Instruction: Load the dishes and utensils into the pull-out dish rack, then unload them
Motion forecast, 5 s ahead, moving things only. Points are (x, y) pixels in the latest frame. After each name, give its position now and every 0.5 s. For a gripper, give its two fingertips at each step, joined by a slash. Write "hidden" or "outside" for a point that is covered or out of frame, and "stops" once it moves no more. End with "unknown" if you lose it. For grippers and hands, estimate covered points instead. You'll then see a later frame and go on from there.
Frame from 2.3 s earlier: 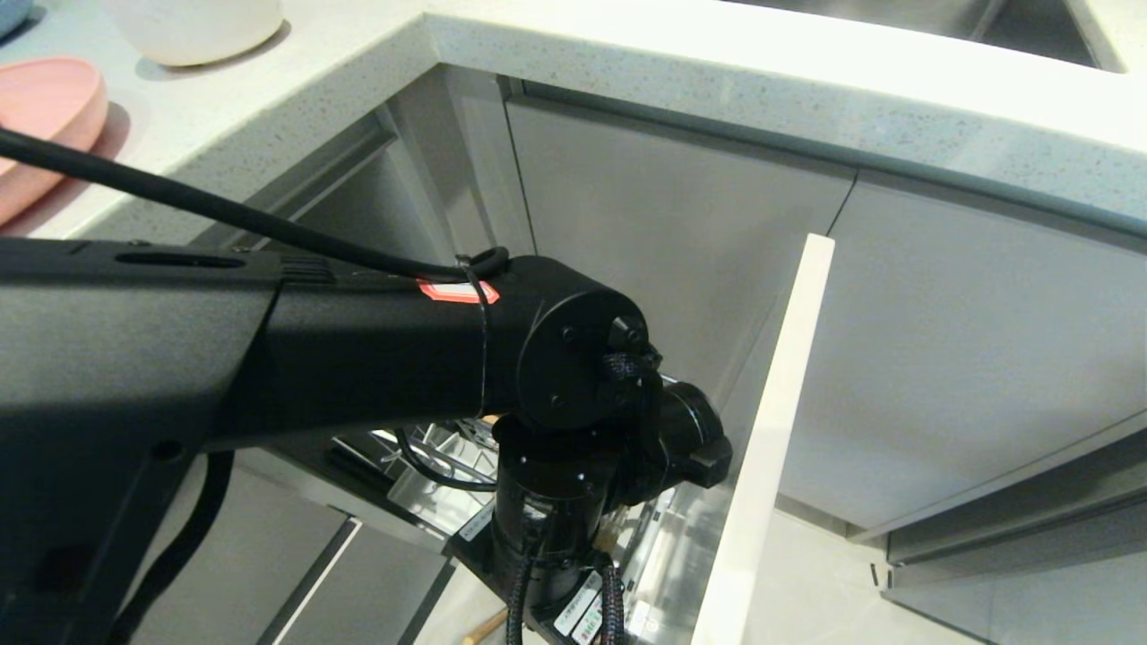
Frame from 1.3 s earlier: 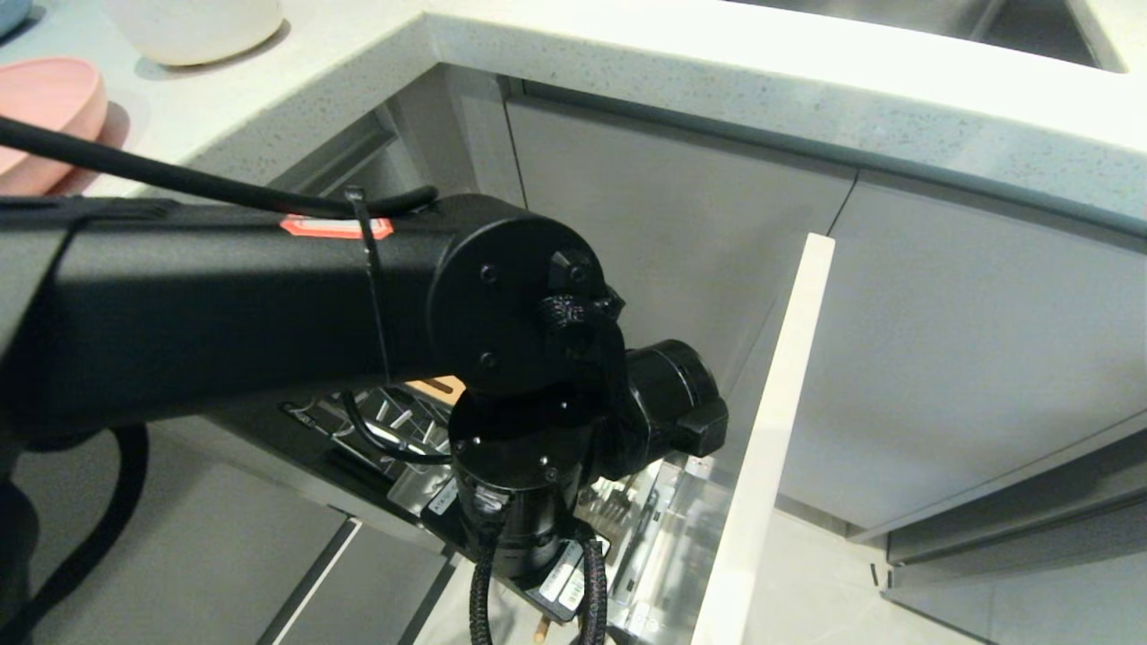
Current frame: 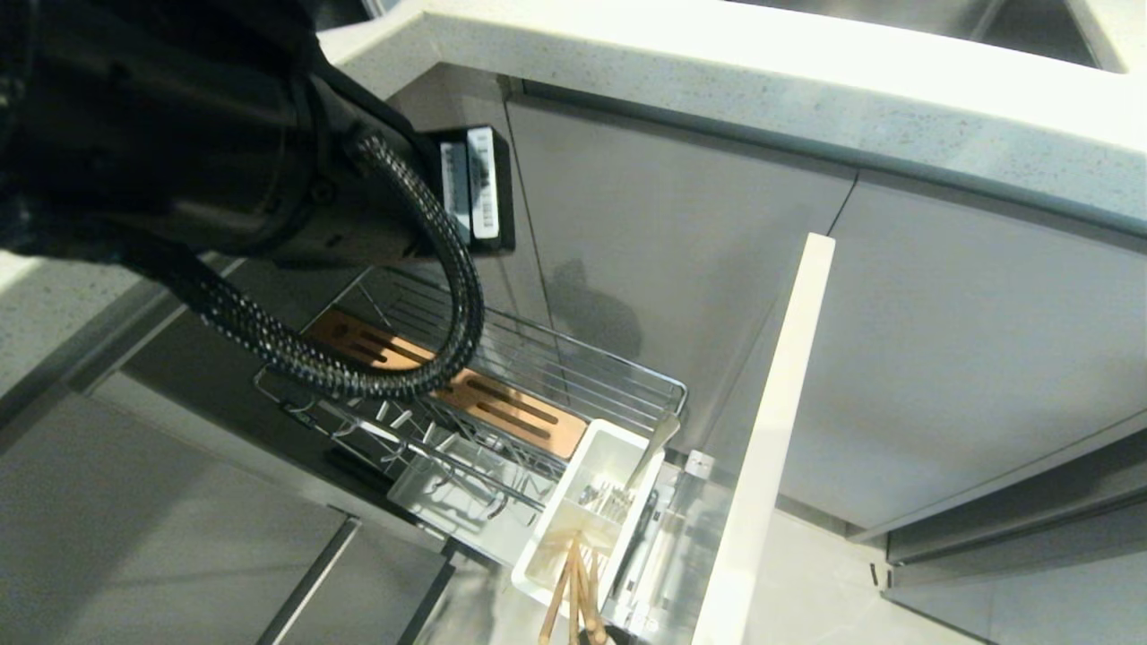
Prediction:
robot's left gripper: (476, 239)/(478, 239) (348, 30)/(350, 30) outside outside outside outside outside outside outside outside outside/(22, 152)

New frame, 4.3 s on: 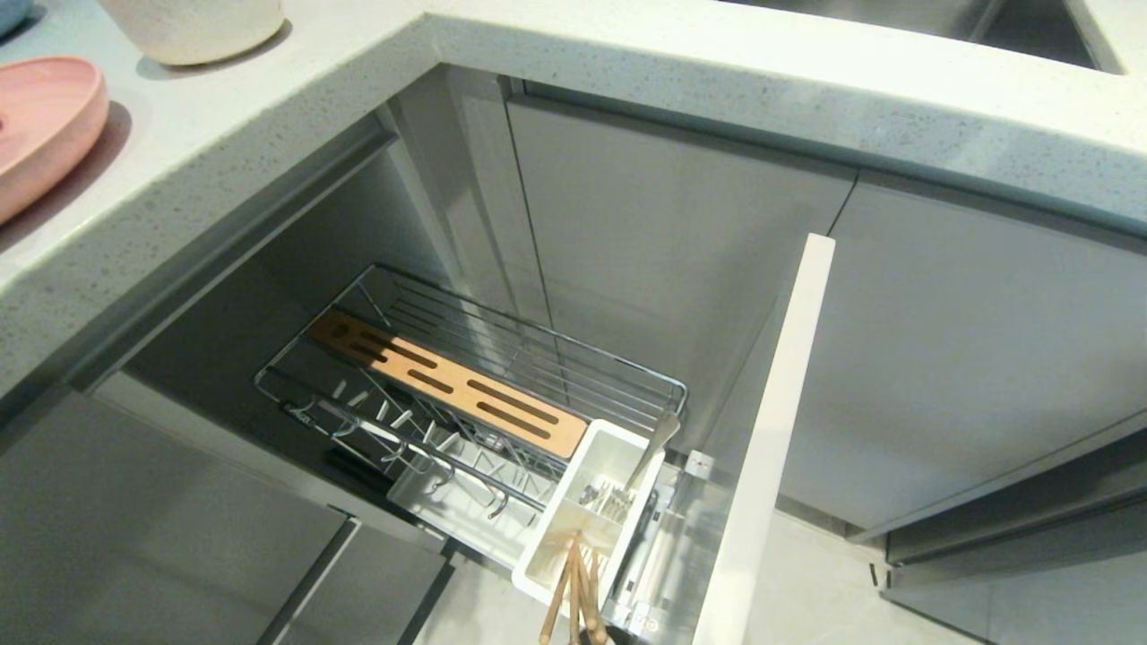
wooden chopstick: hidden hidden hidden (4, 86) hidden hidden hidden hidden (221, 428) (292, 510) (370, 522)
robot's left gripper: outside outside/(7, 147) outside outside outside outside outside outside (185, 522)/(189, 521) (341, 560)/(349, 563) (414, 562)/(422, 566)

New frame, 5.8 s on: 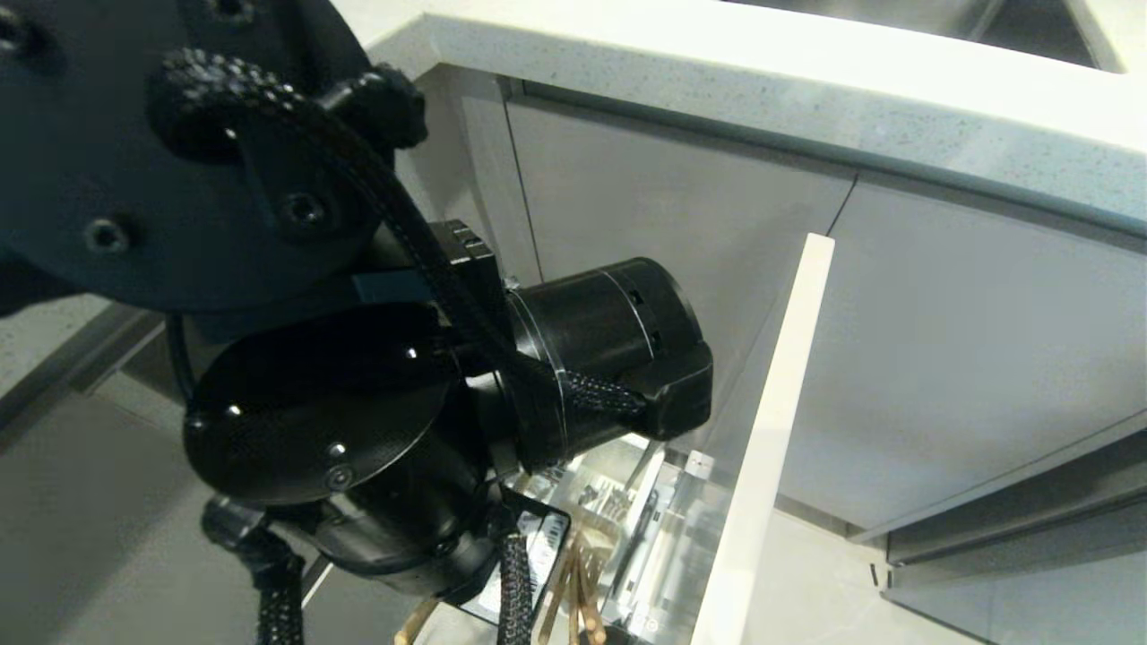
wooden chopstick: (496, 543) (494, 554) (493, 565) (490, 576) (483, 590) (477, 604) (479, 611) (491, 600) (493, 604) (510, 594) (527, 584)
robot's left gripper: (468, 572)/(477, 577) (433, 569)/(442, 574) outside outside outside outside outside outside outside (506, 628)/(512, 633) (516, 619)/(522, 624)

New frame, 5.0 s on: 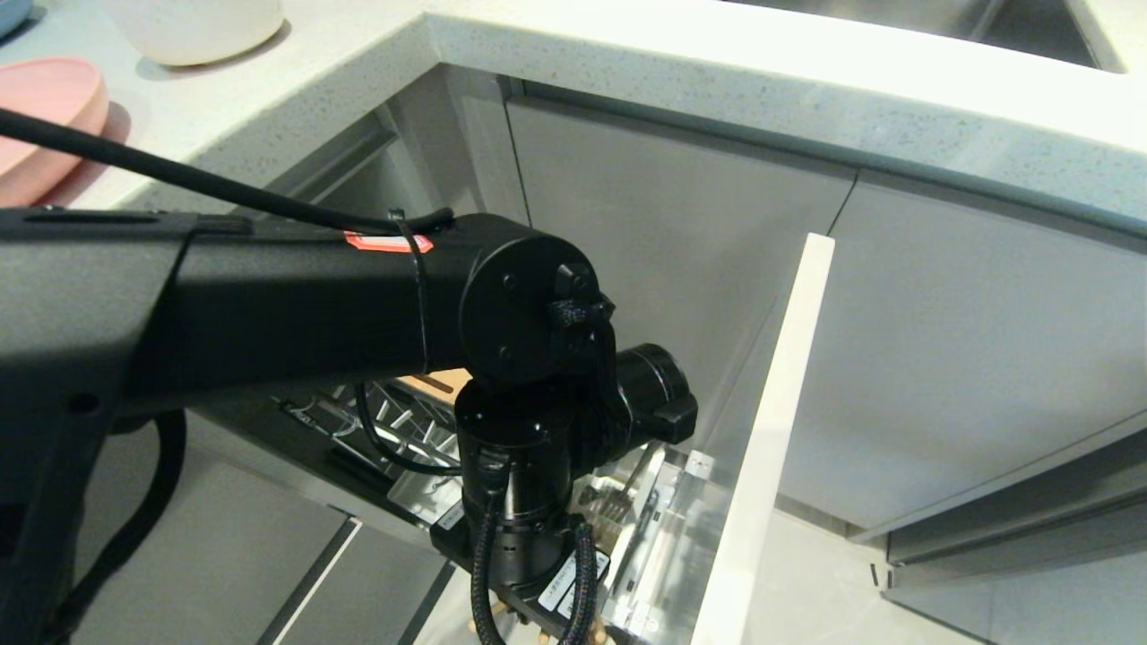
wooden chopstick: (527, 584) hidden (545, 543) stops
robot's left gripper: (516, 619)/(522, 624) (492, 592)/(548, 639) (460, 546)/(547, 617) (483, 499)/(489, 503) (505, 369)/(507, 370) (445, 186)/(448, 186) outside outside outside outside outside

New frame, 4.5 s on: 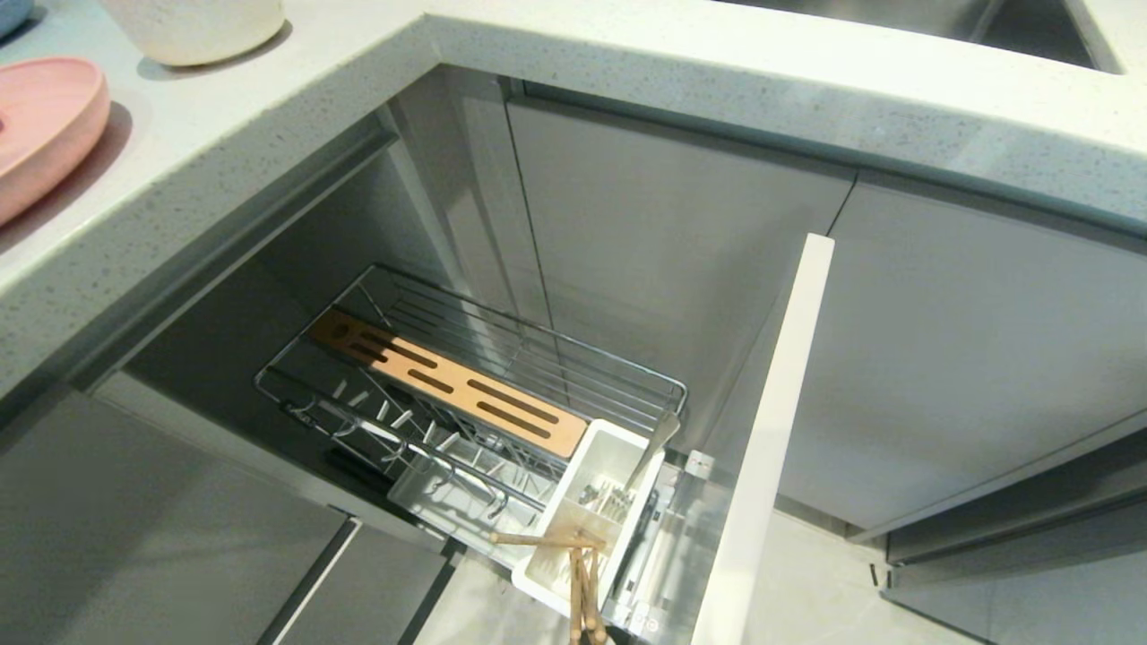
metal spoon: hidden hidden hidden hidden hidden hidden hidden hidden hidden (2, 115) (3, 73)

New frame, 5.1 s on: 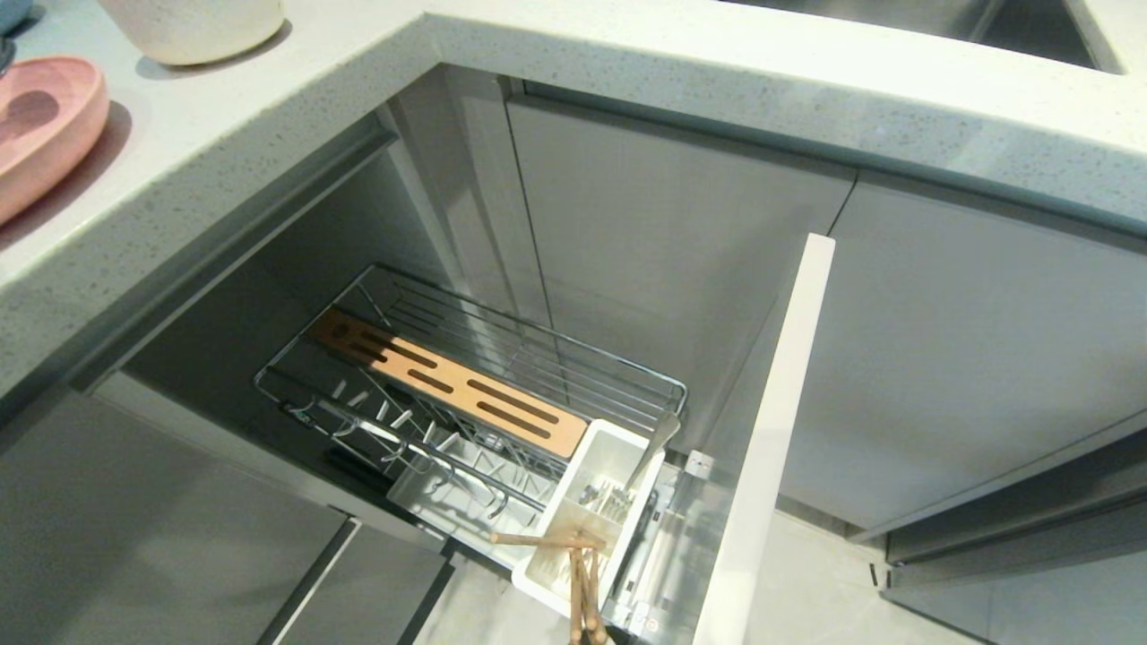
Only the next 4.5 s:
metal spoon: (4, 56) (42, 87) (75, 163) (109, 294) (228, 373) (356, 393) (450, 440) (501, 501) (531, 520) (556, 535)
robot's left gripper: outside (24, 117)/(25, 112) (7, 236)/(4, 231) (71, 368)/(69, 369) (271, 397)/(272, 398) (413, 385)/(416, 386) (498, 438)/(502, 440) (524, 507)/(528, 509) (546, 527)/(549, 529) (566, 539)/(570, 541)

